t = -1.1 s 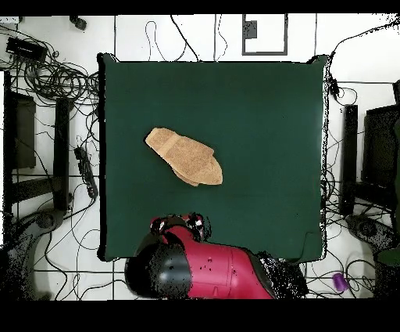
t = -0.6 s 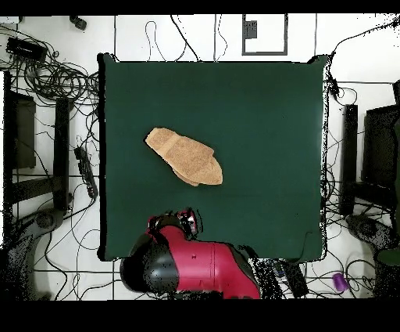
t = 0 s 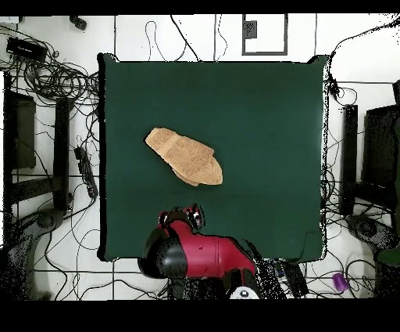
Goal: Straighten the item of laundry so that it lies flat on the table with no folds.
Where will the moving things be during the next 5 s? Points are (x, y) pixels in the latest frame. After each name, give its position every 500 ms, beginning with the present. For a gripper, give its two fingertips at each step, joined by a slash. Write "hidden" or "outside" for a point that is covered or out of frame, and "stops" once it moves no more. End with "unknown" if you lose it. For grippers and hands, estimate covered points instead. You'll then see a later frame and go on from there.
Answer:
gripper: (182, 207)/(195, 205) (184, 209)/(196, 208) (187, 210)/(199, 210) (184, 207)/(196, 207) (169, 199)/(181, 199) (163, 183)/(176, 182) (163, 166)/(176, 166) (165, 158)/(177, 157) (165, 158)/(177, 158) stops

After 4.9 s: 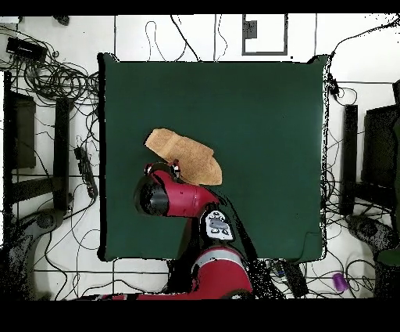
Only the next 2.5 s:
gripper: (164, 161)/(175, 161) (164, 160)/(176, 159) (170, 157)/(170, 157) (171, 155)/(171, 155) (173, 151)/(173, 151) (168, 152)/(180, 151)

